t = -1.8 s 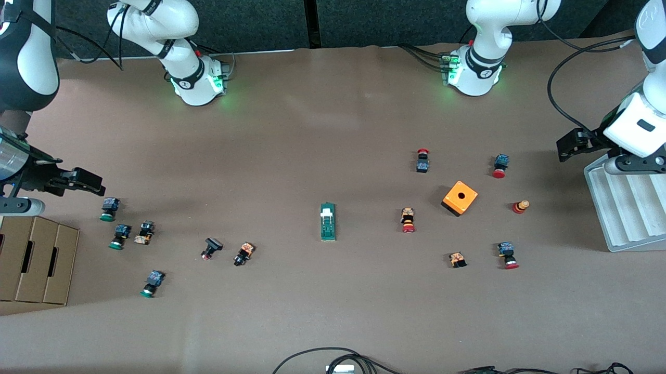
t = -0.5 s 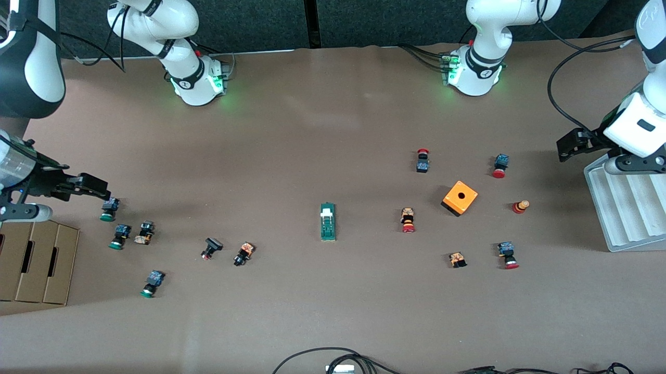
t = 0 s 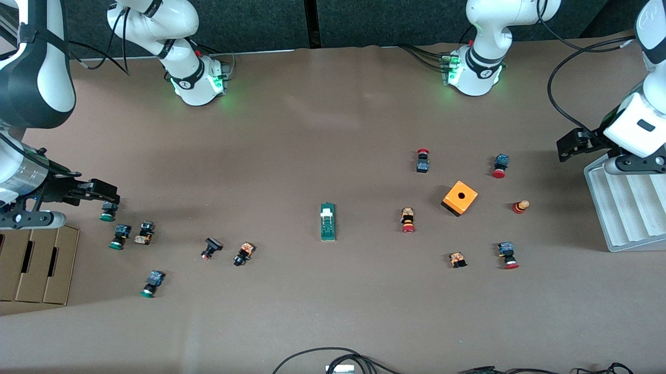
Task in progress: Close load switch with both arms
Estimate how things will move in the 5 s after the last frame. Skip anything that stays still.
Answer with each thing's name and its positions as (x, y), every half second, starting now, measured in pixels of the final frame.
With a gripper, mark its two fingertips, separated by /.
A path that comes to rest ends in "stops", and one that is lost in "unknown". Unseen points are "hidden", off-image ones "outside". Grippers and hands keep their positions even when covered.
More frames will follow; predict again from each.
robot's left gripper: (562, 159)/(607, 157) (562, 159)/(607, 157) (561, 159)/(606, 157) (561, 159)/(606, 157) (560, 158)/(605, 157) (556, 158)/(600, 158) (525, 157)/(567, 155) (438, 157)/(477, 152) (362, 183)/(397, 178) (325, 191)/(356, 182) (311, 201)/(339, 194)
robot's right gripper: (80, 202)/(116, 201) (74, 204)/(111, 200) (79, 203)/(114, 198) (72, 203)/(109, 199) (77, 206)/(114, 201) (111, 221)/(147, 213) (116, 226)/(150, 218) (112, 226)/(147, 218) (104, 226)/(139, 219) stops

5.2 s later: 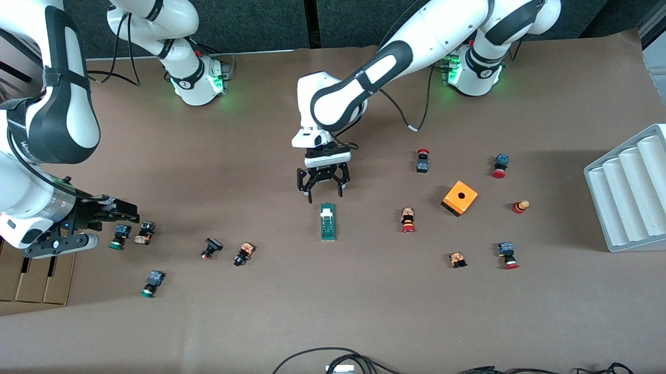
robot's right gripper: (102, 227)/(136, 220) (92, 226)/(126, 218) (85, 227)/(119, 217) (92, 232)/(125, 219) (116, 238)/(148, 223) (154, 244)/(185, 224) (209, 255)/(236, 232) (264, 248)/(284, 223) (289, 240)/(304, 214) (303, 242)/(316, 216) (306, 242)/(317, 217)

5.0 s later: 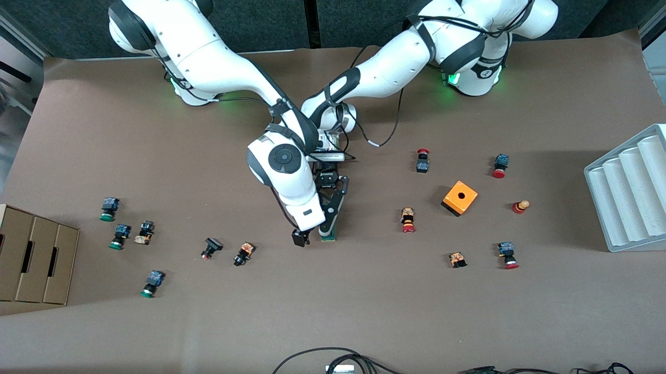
robot's right gripper: (306, 242)/(317, 217) (316, 235)/(325, 210) (316, 234)/(325, 210) (319, 233)/(327, 209) (319, 231)/(327, 207) (319, 230)/(327, 206) (320, 230)/(327, 206) stops

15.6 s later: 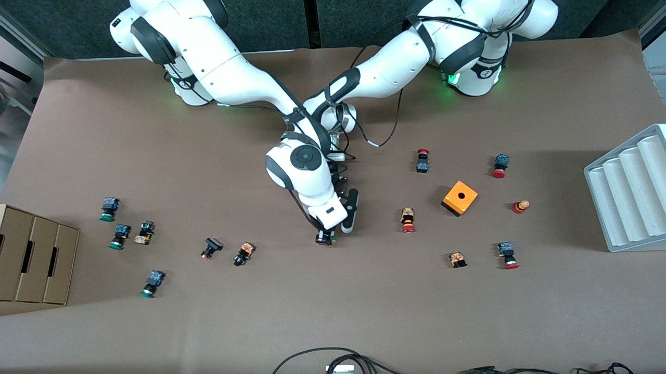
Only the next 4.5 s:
robot's left gripper: (319, 210)/(335, 210) (319, 210)/(335, 210) (319, 210)/(335, 210) (319, 210)/(335, 210) (319, 210)/(335, 210) (319, 210)/(335, 210) (315, 209)/(341, 208) (311, 207)/(337, 202) (309, 198)/(335, 192) (312, 188)/(336, 183)
robot's right gripper: (328, 244)/(331, 231) (328, 245)/(331, 233) (328, 245)/(331, 233) (329, 246)/(332, 233) (329, 248)/(332, 234) (327, 251)/(335, 226) (318, 239)/(331, 211) (272, 244)/(295, 216) (211, 248)/(241, 223) (126, 244)/(159, 225)

